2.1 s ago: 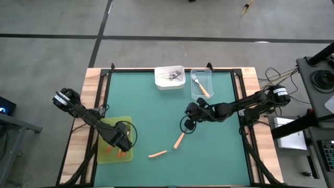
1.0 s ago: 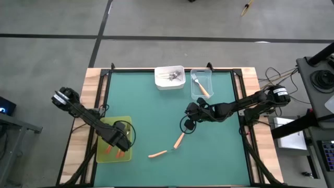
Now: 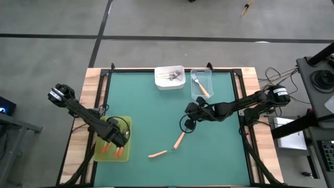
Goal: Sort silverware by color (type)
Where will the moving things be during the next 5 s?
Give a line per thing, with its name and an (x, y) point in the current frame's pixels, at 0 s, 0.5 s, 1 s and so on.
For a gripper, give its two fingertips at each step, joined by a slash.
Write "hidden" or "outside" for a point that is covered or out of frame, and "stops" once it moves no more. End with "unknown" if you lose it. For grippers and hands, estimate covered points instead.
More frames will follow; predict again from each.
wooden-handled fork: (182, 135) (182, 135) (182, 135) (182, 135) (182, 135) (182, 135) (183, 135) (184, 136) (186, 133) (189, 129) (193, 115)
robot's left gripper: (105, 136)/(106, 136) (112, 136)/(114, 139) (144, 120)/(145, 123) (150, 118)/(150, 120) (147, 116)/(147, 118) (145, 113)/(145, 115) stops
robot's right gripper: (185, 111)/(185, 111) (184, 120)/(184, 119) (191, 128)/(192, 128) (189, 132)/(189, 132) (185, 134)/(186, 134) (184, 135)/(189, 133) (182, 131)/(189, 130) (183, 133)/(189, 131) (185, 129)/(187, 128) (186, 126)/(186, 126) (190, 115)/(190, 115)

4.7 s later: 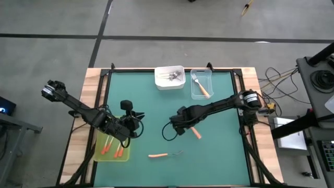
wooden-handled fork: (190, 126) (196, 105) (200, 90) (204, 78) (202, 82) (202, 83) (202, 85) stops
robot's left gripper: (144, 113)/(144, 115) (144, 113)/(145, 115) (143, 108)/(144, 110) (146, 96)/(147, 98) (145, 86)/(145, 87) (144, 85)/(145, 86) (144, 85)/(145, 86) (150, 96)/(151, 98) (153, 105)/(153, 106) (157, 116)/(158, 118) (162, 135)/(162, 136)
robot's right gripper: (187, 123)/(188, 123) (192, 105)/(192, 104) (201, 82)/(201, 81) (201, 75)/(201, 75) (200, 80)/(200, 80) (199, 81)/(200, 81) (197, 80)/(200, 78) (191, 76)/(194, 73) (191, 91)/(192, 89) (189, 118)/(190, 116) (191, 134)/(191, 132)

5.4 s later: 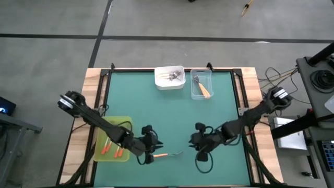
wooden-handled fork: (165, 155) (165, 155) (165, 155) (165, 155) (165, 155) (165, 155) (168, 154) (165, 158) (163, 158) (159, 160) (159, 159)
robot's left gripper: (163, 144)/(163, 146) (168, 152)/(168, 158) (167, 153)/(167, 159) (165, 150)/(165, 157) (166, 153)/(167, 158) (166, 156)/(166, 157) (169, 151)/(169, 151) (166, 157)/(166, 158) (164, 158)/(164, 159) (158, 165)/(157, 166) (160, 161)/(160, 161)
robot's right gripper: (189, 145)/(189, 142) (186, 148)/(186, 145) (185, 148)/(185, 146) (185, 148)/(185, 145) (185, 147)/(185, 145) (185, 147)/(185, 145) (188, 149)/(188, 146) (182, 156)/(182, 154) (177, 151)/(176, 149) (174, 154)/(174, 152) (174, 159)/(171, 152)

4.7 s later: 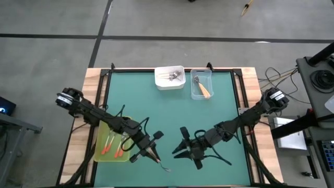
wooden-handled fork: (158, 160) (159, 158) (160, 155) (159, 155) (160, 152) (168, 137) (184, 98) (201, 79) (204, 80) (203, 82) (200, 85)
robot's left gripper: (159, 163)/(158, 163) (162, 158)/(161, 158) (163, 156)/(162, 157) (162, 157)/(161, 158) (163, 155)/(161, 158) (161, 129)/(157, 136) (149, 101)/(150, 109) (144, 93)/(146, 100) stops
robot's right gripper: (174, 157)/(172, 154) (172, 162)/(169, 155) (165, 165)/(161, 158) (159, 160)/(158, 158) (159, 159)/(159, 158) (163, 144)/(163, 143) (176, 90)/(176, 89) (199, 74)/(199, 74) (200, 79)/(201, 79) stops

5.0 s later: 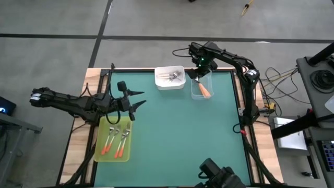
robot's left gripper: (144, 92)/(146, 99) (144, 92)/(146, 99) (144, 93)/(146, 100) (141, 98)/(142, 104) (133, 97)/(135, 103) (128, 96)/(129, 103) (126, 97)/(127, 103) (129, 100)/(130, 105) stops
robot's right gripper: (199, 78)/(201, 77) (193, 75)/(195, 74) (181, 89)/(181, 87) (191, 103)/(191, 102) (200, 104)/(200, 102) (203, 106)/(204, 104) (207, 106)/(207, 105) (210, 107)/(210, 106) stops

